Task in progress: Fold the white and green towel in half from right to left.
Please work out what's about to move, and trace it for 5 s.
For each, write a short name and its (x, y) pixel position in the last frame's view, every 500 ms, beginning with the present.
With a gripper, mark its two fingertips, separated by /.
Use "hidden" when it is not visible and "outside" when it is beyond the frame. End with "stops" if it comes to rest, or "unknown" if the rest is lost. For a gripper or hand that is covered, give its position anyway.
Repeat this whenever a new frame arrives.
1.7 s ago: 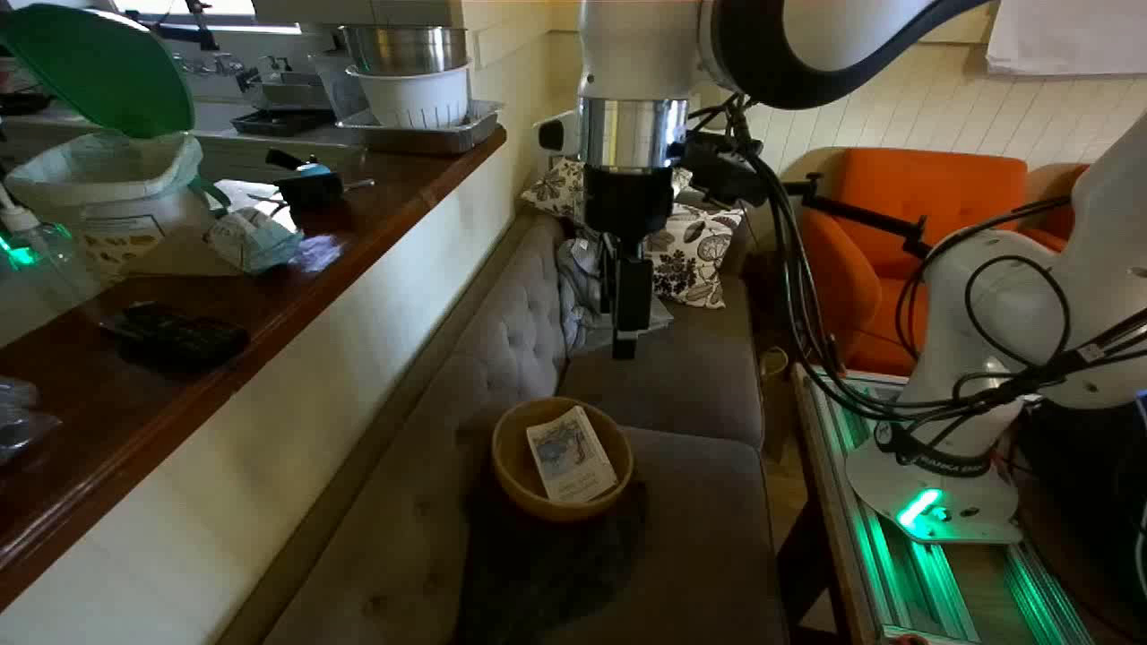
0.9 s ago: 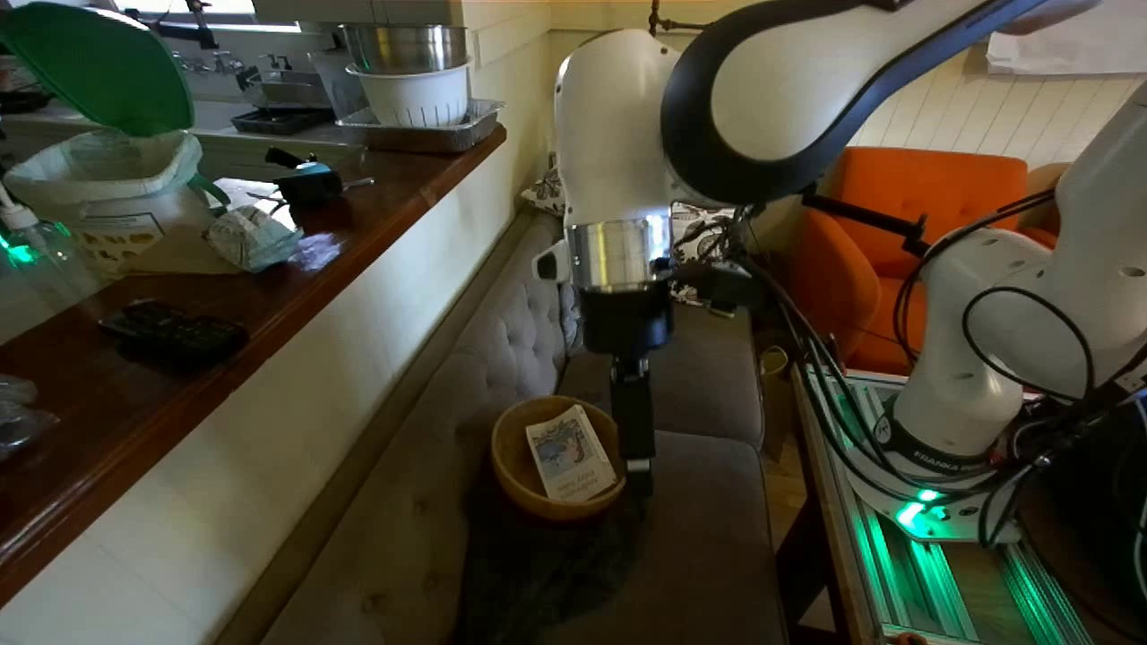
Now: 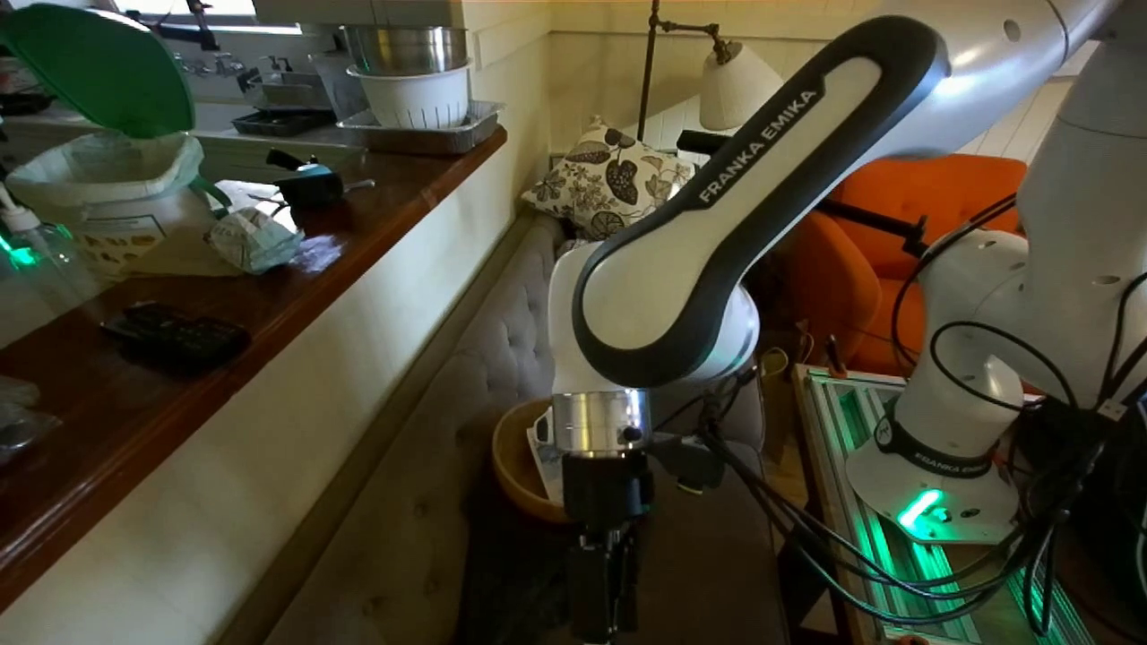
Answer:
gripper: (625, 626)/outside outside outside outside outside outside outside outside outside outside outside

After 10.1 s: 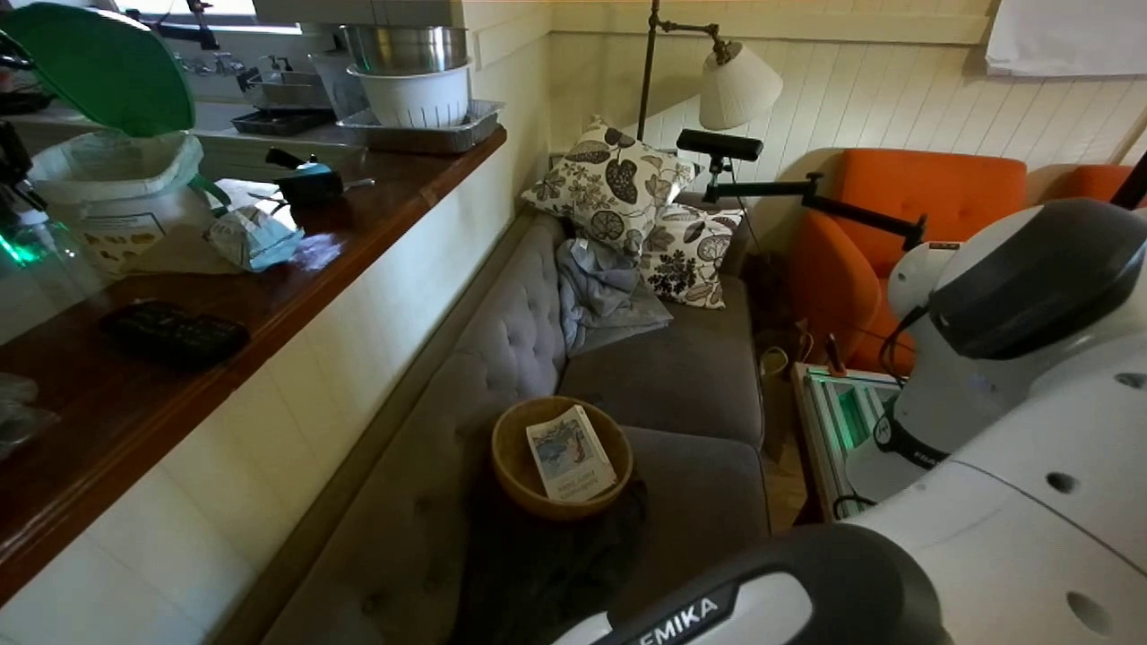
gripper: outside outside outside outside outside outside outside outside outside outside (393, 614)/(392, 616)

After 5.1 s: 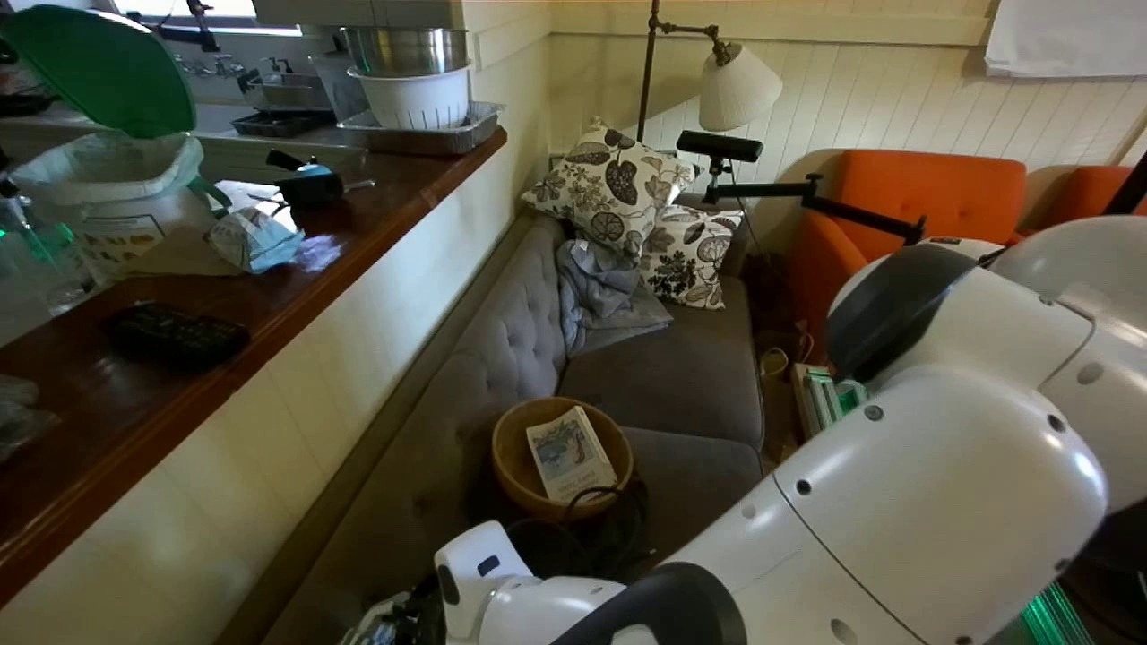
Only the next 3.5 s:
gripper: (392, 612)/(391, 615) (407, 569)/(406, 571) (409, 582)/(408, 584) outside outside outside outside outside

